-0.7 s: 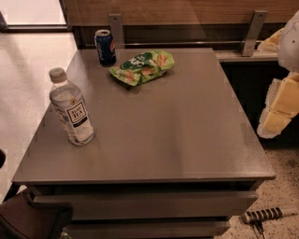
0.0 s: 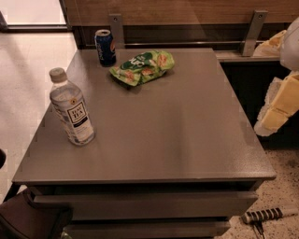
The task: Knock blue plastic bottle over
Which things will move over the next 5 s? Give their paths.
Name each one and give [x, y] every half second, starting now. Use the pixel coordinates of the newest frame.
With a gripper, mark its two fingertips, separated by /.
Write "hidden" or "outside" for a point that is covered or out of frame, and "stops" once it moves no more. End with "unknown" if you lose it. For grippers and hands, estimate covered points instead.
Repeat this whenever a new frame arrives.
robot gripper: [258, 131]/[255, 53] [257, 136]/[255, 61] [229, 146]/[234, 70] [197, 145]/[208, 64] [179, 145]/[195, 63] [161, 148]/[182, 67] [133, 151]/[158, 74] [111, 149]/[138, 79] [92, 144]/[121, 81] [70, 140]/[102, 82] [48, 134]/[78, 84]

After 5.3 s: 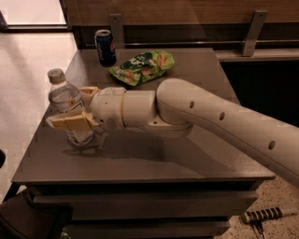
clear plastic tea bottle: [71, 111] [69, 111] [69, 111] [74, 100] [81, 78] [87, 67] [92, 78] [97, 90] [92, 103] [90, 112] [88, 120]
robot gripper: [48, 121]/[68, 91] [48, 119]/[65, 93] [49, 117]/[64, 93] [55, 108]/[69, 83] [65, 89]/[78, 63] [72, 80]/[85, 53] [78, 92]/[90, 65] [84, 103]/[95, 76] [78, 117]/[89, 90] [77, 126]/[87, 99] [75, 135]/[84, 109]

